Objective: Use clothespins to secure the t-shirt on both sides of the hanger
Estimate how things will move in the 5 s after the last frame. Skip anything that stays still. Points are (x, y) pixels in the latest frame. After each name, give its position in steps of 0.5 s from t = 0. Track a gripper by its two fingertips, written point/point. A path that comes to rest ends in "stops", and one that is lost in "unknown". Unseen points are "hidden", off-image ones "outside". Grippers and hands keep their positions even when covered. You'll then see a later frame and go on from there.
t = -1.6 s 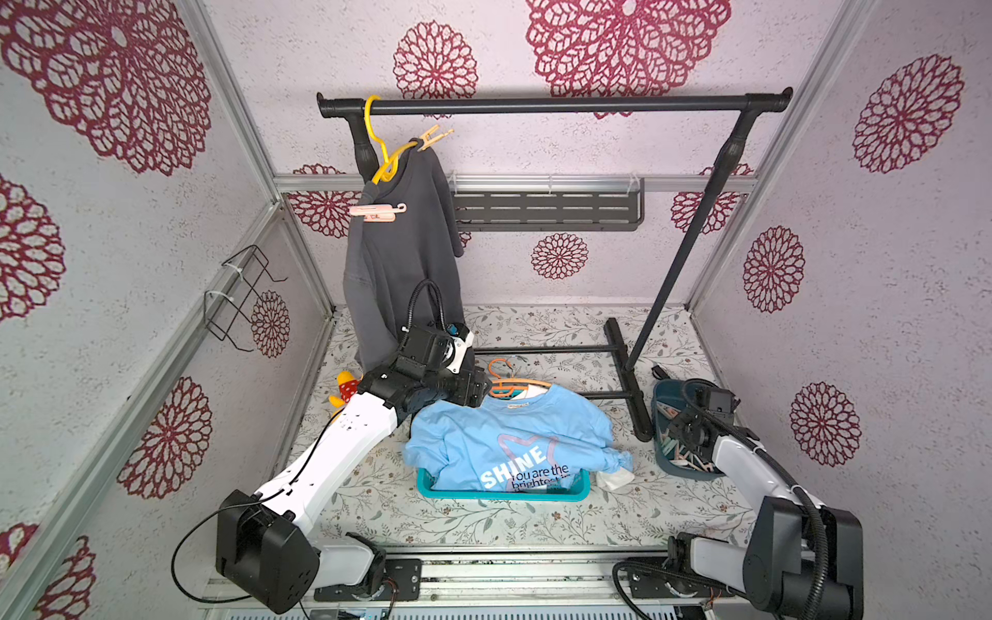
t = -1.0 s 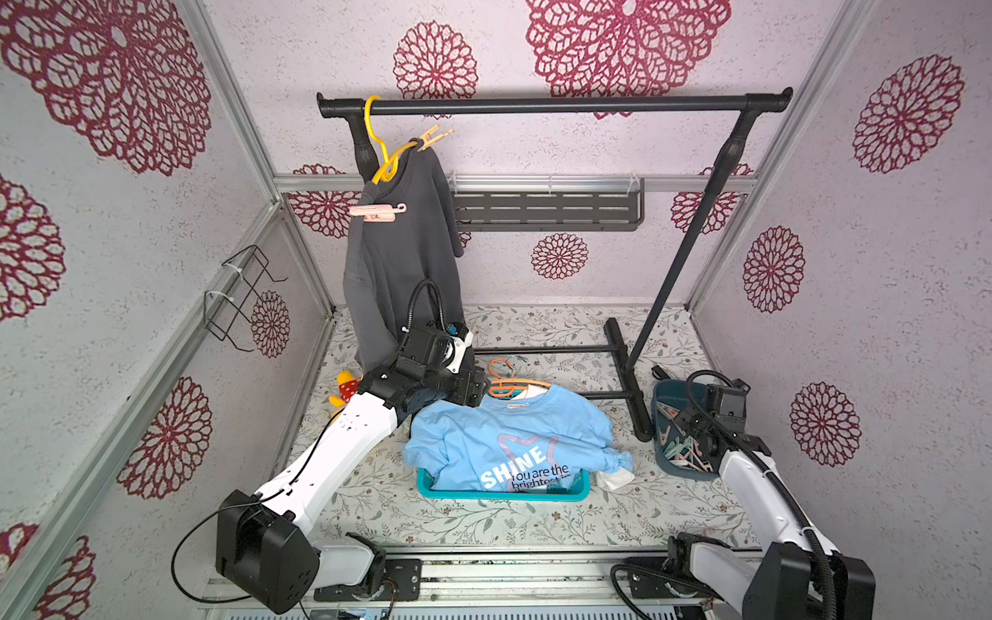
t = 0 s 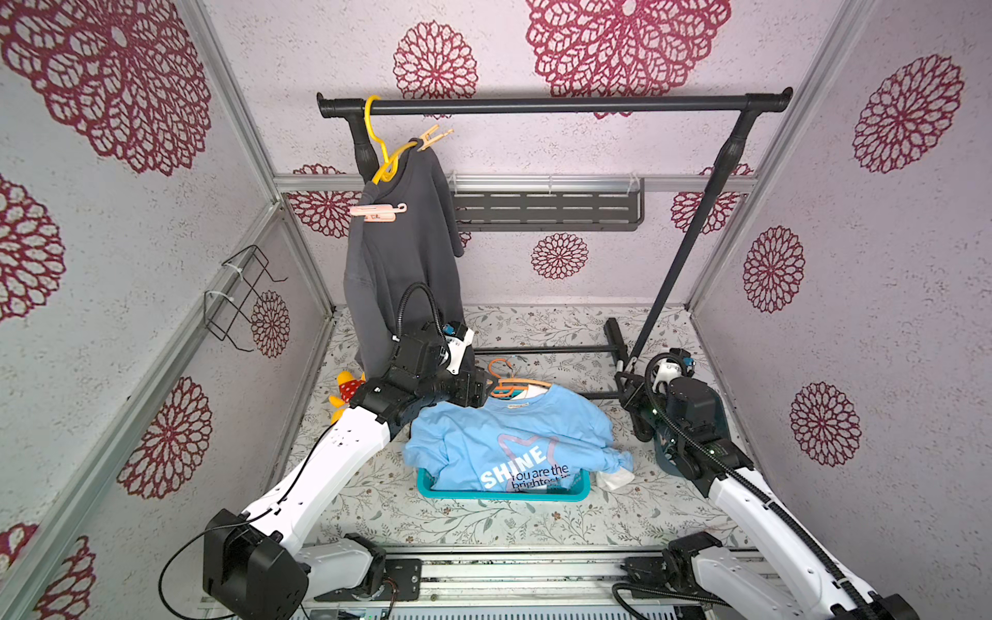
pale grey clothespin: hidden hidden (543, 357) (543, 355) (542, 354) (540, 356) (536, 360) (531, 365) (525, 370) (530, 374) (533, 376)
robot's left gripper: (468, 375)/(498, 383) (498, 372)/(526, 383) (513, 372)/(540, 382) (519, 369)/(540, 377) (525, 367)/(542, 377) (530, 368)/(539, 374) (529, 372)/(534, 375) (517, 377)/(522, 380) (513, 380)/(518, 385) stops
robot's right gripper: (616, 375)/(624, 378) (554, 365)/(560, 367) (535, 363)/(542, 364) (535, 361)/(542, 362) (535, 362)/(540, 363) (532, 364)/(538, 366) (532, 368)/(545, 371) (567, 357)/(599, 363) (577, 380)/(603, 378) (541, 385)/(557, 383) (526, 378)/(540, 376)

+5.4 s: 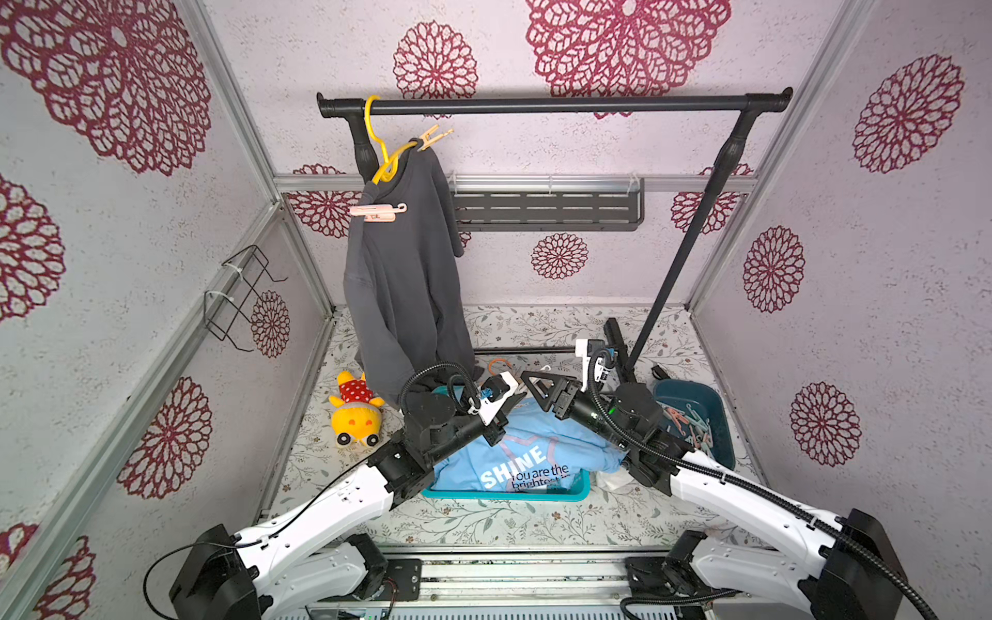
pale grey clothespin: (535, 378) (534, 380) (541, 387) (572, 394) (594, 400) (594, 405) (594, 408) (594, 409) (594, 409) (593, 408) (591, 385)
robot's left gripper: (520, 388)/(525, 394) (520, 392)/(524, 398) (506, 388)/(527, 415) (484, 370)/(513, 390) (478, 381)/(499, 398) (494, 374)/(505, 389) (501, 371)/(509, 384) (501, 377)/(506, 387) (503, 379)/(505, 382) (497, 375)/(499, 377) (491, 373)/(492, 375)
robot's right gripper: (523, 374)/(533, 374) (525, 372)/(529, 372) (542, 371)/(547, 372) (586, 371)/(592, 372) (598, 382)/(604, 382) (595, 390)/(601, 389) (597, 393)/(603, 393) (597, 394)/(603, 393) (598, 394)/(603, 393) (596, 395)/(602, 394) (590, 374)/(596, 372)

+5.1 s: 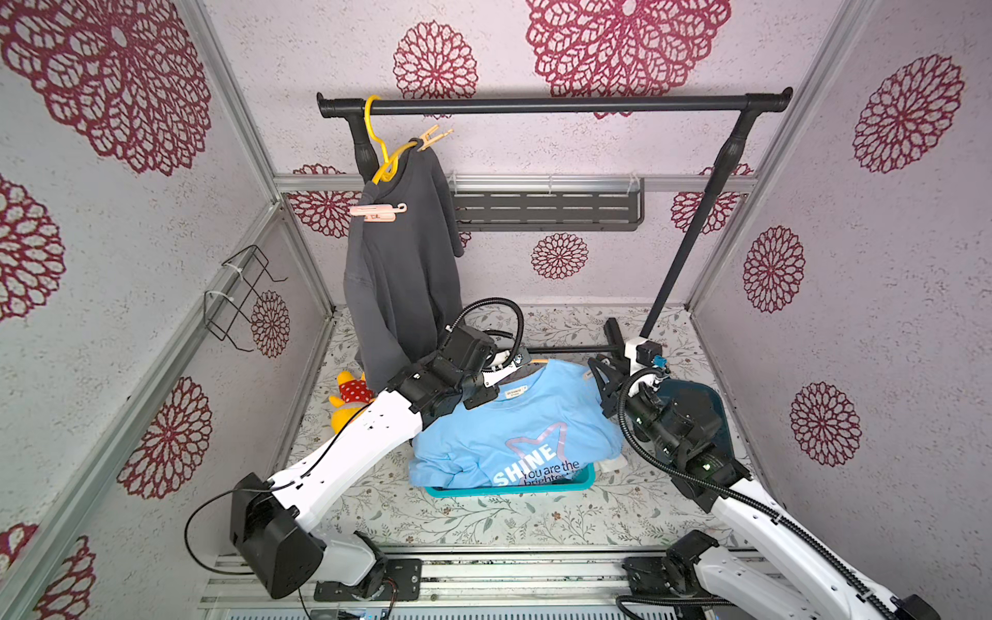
orange hanger: (511, 374) (513, 370) (515, 371) (516, 373) (515, 380) (515, 386) stops
pale grey clothespin: (591, 377) (589, 355) (586, 358) (582, 370) (578, 382) (570, 392) (569, 393) (572, 392) stops
robot's left gripper: (487, 369)/(488, 372) (484, 356)/(485, 359) (491, 359)/(492, 362) (490, 358)/(491, 361) (489, 365)/(490, 368) (488, 372)/(489, 375) (489, 375)/(489, 378) (492, 370)/(493, 373) (496, 381)/(496, 383) stops
robot's right gripper: (590, 360)/(595, 357) (590, 336)/(594, 331) (585, 345)/(588, 341) (581, 355)/(584, 351) (577, 368)/(579, 363) (569, 379)/(571, 374) (566, 383)/(569, 378) (565, 390)/(575, 373) (592, 370)/(616, 357) (653, 373)/(676, 382) (689, 415)/(706, 434)

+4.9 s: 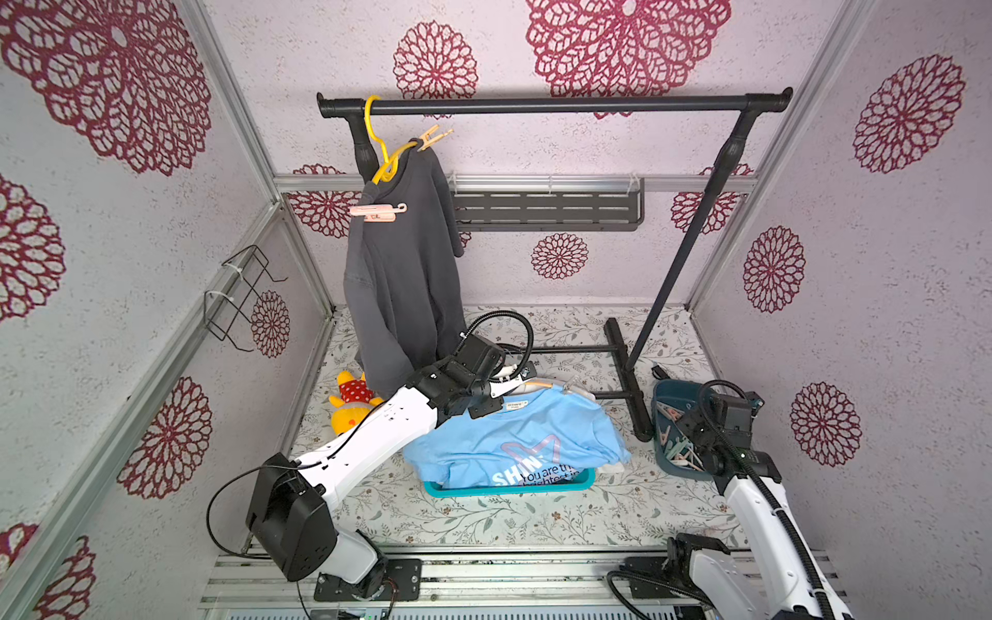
mint green clothespin: (684, 422) (684, 422) (684, 422) (684, 422) hidden hidden (674, 419) (676, 417) (670, 400) (626, 364) (570, 366)
robot's left gripper: (493, 384)/(495, 390) (478, 373)/(497, 403) (476, 372)/(501, 399) (482, 377)/(506, 401) (484, 378)/(507, 402) (483, 376)/(506, 399) (480, 371)/(504, 394) (470, 364)/(497, 388) (482, 359)/(510, 389) (504, 369)/(529, 405) (516, 373)/(535, 400)
robot's right gripper: (688, 412)/(706, 431) (693, 424)/(708, 444) (684, 435)/(696, 451) (682, 433)/(693, 447) (672, 435)/(680, 444) (681, 433)/(685, 437) (689, 427)/(690, 428) (699, 419)/(700, 420) (701, 392)/(702, 394) (640, 353)/(641, 353) (582, 353)/(583, 353)

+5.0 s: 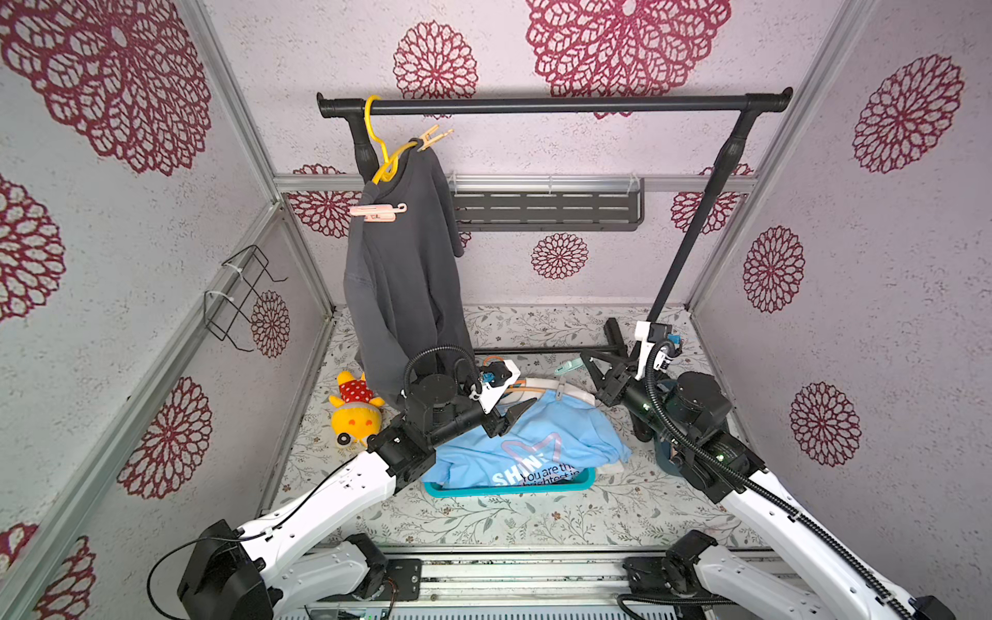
mint green clothespin: (570, 366) (538, 380) (527, 373) (516, 366) stops
robot's left gripper: (515, 373)/(535, 400) (522, 374)/(534, 394) (526, 380)/(529, 386) (507, 379)/(512, 385) (487, 377)/(492, 382) stops
robot's right gripper: (582, 353)/(583, 353) (550, 365)/(550, 365) (548, 362)/(549, 362) (549, 365)/(569, 361) (535, 381)/(562, 367) (515, 370)/(528, 364) (508, 369)/(518, 365) (505, 372)/(514, 368) (501, 361)/(509, 358) stops

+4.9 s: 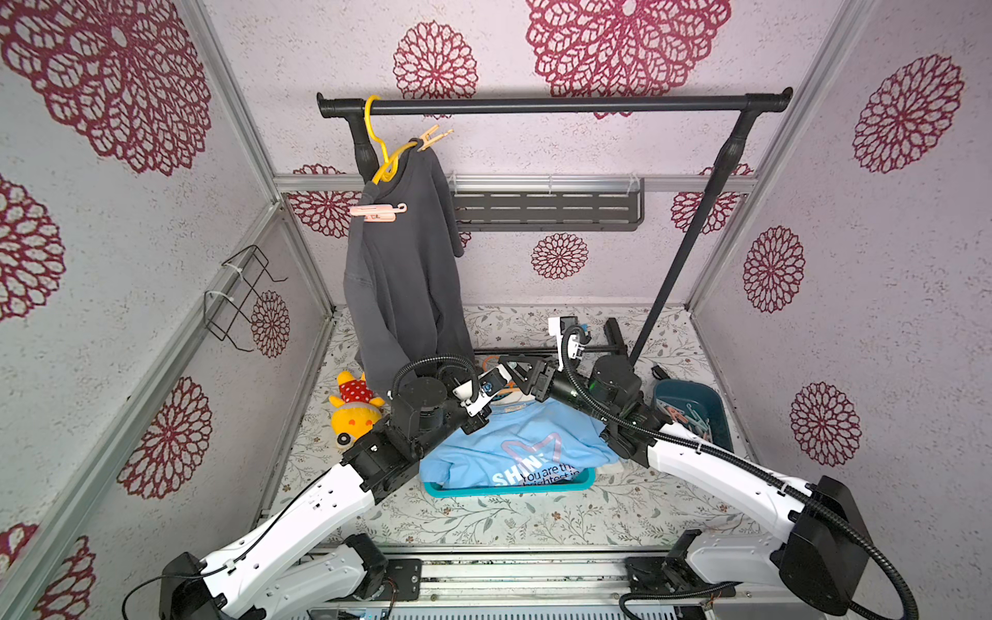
mint green clothespin: (513, 367) (513, 367) (514, 369) (515, 370) hidden hidden (554, 377) (551, 377) (538, 378) (520, 364) (505, 360)
robot's left gripper: (492, 375)/(496, 381) (492, 376)/(496, 381) (487, 370)/(502, 390) (468, 383)/(487, 406) (438, 404)/(455, 418) (440, 414)/(453, 424) (444, 414)/(451, 420) (446, 415)/(449, 417) (444, 399)/(447, 401) (453, 389)/(455, 392) (459, 384)/(460, 388)
robot's right gripper: (500, 360)/(508, 358) (499, 360)/(506, 359) (505, 358)/(509, 357) (533, 351)/(538, 351) (563, 356)/(568, 356) (559, 358)/(564, 357) (558, 358)/(563, 357) (556, 359)/(561, 358) (544, 361)/(549, 359) (521, 346)/(524, 342) (500, 334)/(503, 330)

